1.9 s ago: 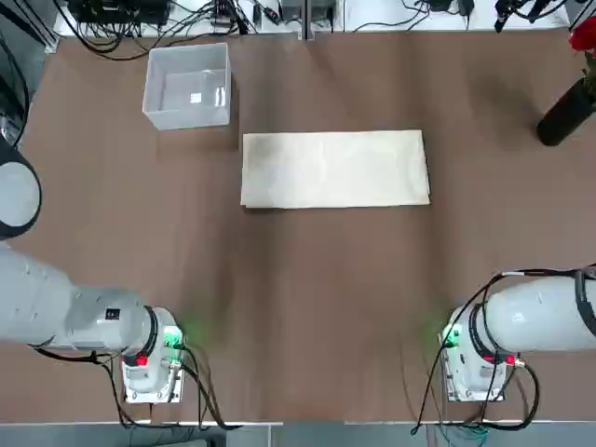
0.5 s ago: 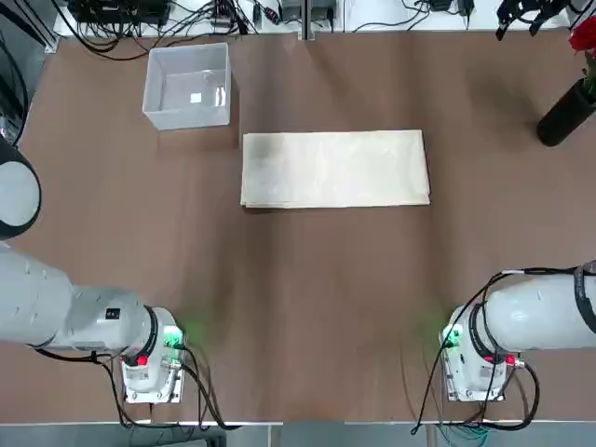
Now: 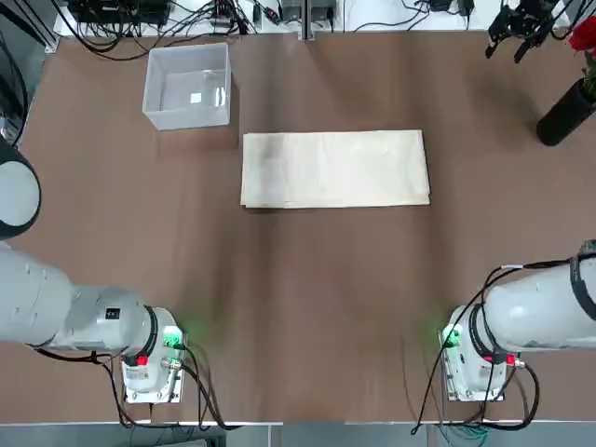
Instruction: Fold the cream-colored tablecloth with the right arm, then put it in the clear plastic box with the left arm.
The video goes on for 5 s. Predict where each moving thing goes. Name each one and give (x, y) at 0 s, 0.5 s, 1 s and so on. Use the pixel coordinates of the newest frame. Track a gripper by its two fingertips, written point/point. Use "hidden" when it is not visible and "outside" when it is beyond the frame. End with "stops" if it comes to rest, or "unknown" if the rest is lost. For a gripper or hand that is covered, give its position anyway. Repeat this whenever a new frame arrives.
right gripper: (488, 57)/(517, 61) (472, 84)/(498, 88) (464, 96)/(489, 102) (456, 109)/(479, 115) (448, 121)/(470, 127) (440, 131)/(462, 138) (433, 142)/(453, 149) (426, 149)/(446, 157) (421, 153)/(440, 161) (417, 158)/(435, 163) (413, 162)/(430, 165)

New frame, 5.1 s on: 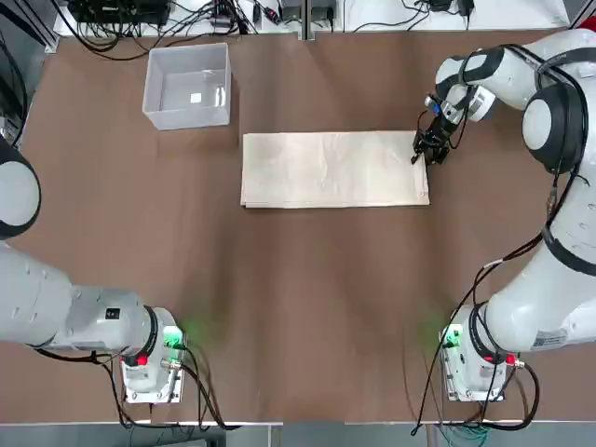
cream-colored tablecloth: (335, 170) (335, 170) (335, 170) (335, 170) (334, 169) (335, 168) (341, 165) (340, 164) (333, 165) (324, 165) (311, 165)
right gripper: (413, 163)/(429, 165) (413, 163)/(427, 164) (413, 163)/(421, 161) (413, 163)/(420, 161) (412, 157)/(419, 154) (413, 149)/(419, 146) (417, 136)/(424, 134) (409, 126)/(415, 123) (391, 117)/(398, 114) (373, 109)/(379, 107) (352, 102)/(359, 101)

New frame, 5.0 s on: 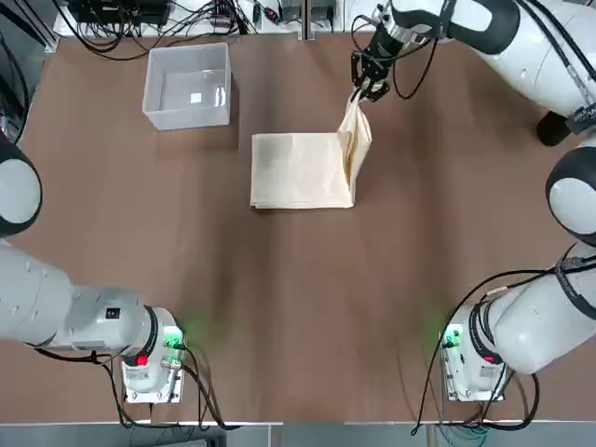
cream-colored tablecloth: (311, 165) (304, 165) (302, 168) stops
right gripper: (352, 102)/(359, 101) (332, 116)/(338, 116) (321, 132)/(327, 132) (314, 143)/(319, 143) (305, 150)/(310, 150) (298, 147)/(304, 147) (296, 145)/(301, 145) (292, 143)/(298, 143) (289, 138)/(297, 144) (290, 130)/(300, 139) (295, 121)/(304, 131)

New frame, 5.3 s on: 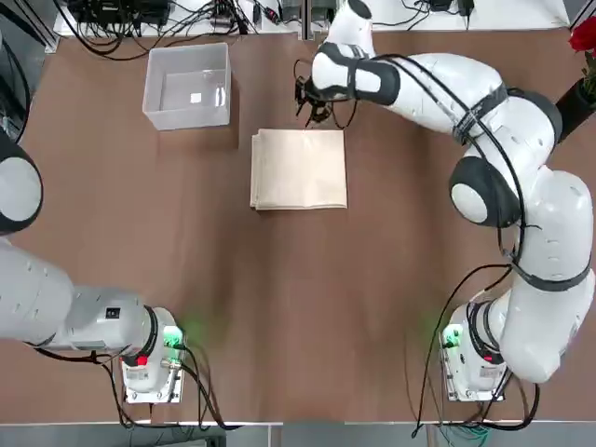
left gripper: outside outside outside outside outside (138, 51)/(168, 49) (180, 93)/(206, 90) (215, 131)/(238, 127) (233, 145)/(251, 142) (247, 154)/(259, 152) (261, 163)/(267, 162)
right gripper: (297, 115)/(306, 126) (314, 107)/(325, 115) (344, 87)/(357, 93) (393, 60)/(408, 66) (449, 36)/(468, 42) (501, 19)/(526, 24) outside outside outside outside outside

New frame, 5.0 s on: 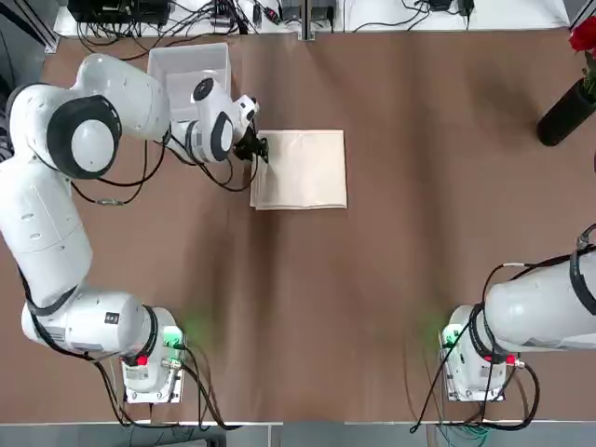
cream-colored tablecloth: (299, 170) (294, 169) (275, 169) (267, 169) (274, 177) (285, 185) (291, 186) stops
left gripper: (261, 163)/(267, 162) (255, 159)/(261, 158) (240, 147)/(246, 146) (243, 136)/(248, 135) (262, 139)/(268, 139) (280, 149)/(285, 149) (294, 152)/(300, 152) (290, 140)/(305, 138) (283, 125)/(307, 121) (259, 120)/(284, 114) (247, 136)/(270, 128)

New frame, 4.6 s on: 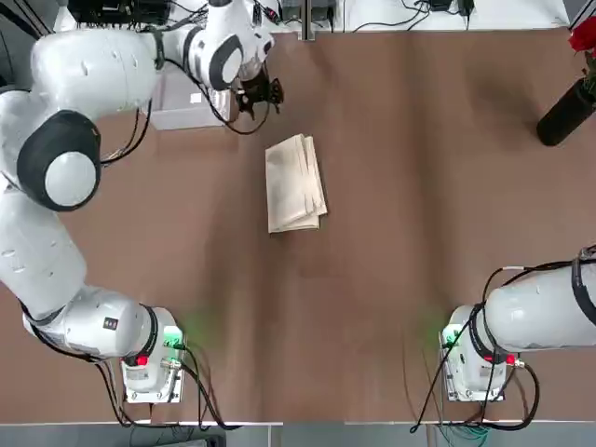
cream-colored tablecloth: (294, 184) (294, 184) (294, 184) (294, 184) (294, 184) (294, 184) (294, 184) (296, 184) (298, 184) (285, 167) (254, 141)
left gripper: (253, 119)/(278, 113) (246, 141)/(268, 132) (245, 170)/(266, 167) (250, 167)/(271, 164) (254, 172)/(272, 165) (261, 173)/(278, 164) (267, 173)/(283, 164) (273, 169)/(285, 164) (280, 165)/(285, 163) (270, 144)/(275, 143) (246, 113)/(251, 112)

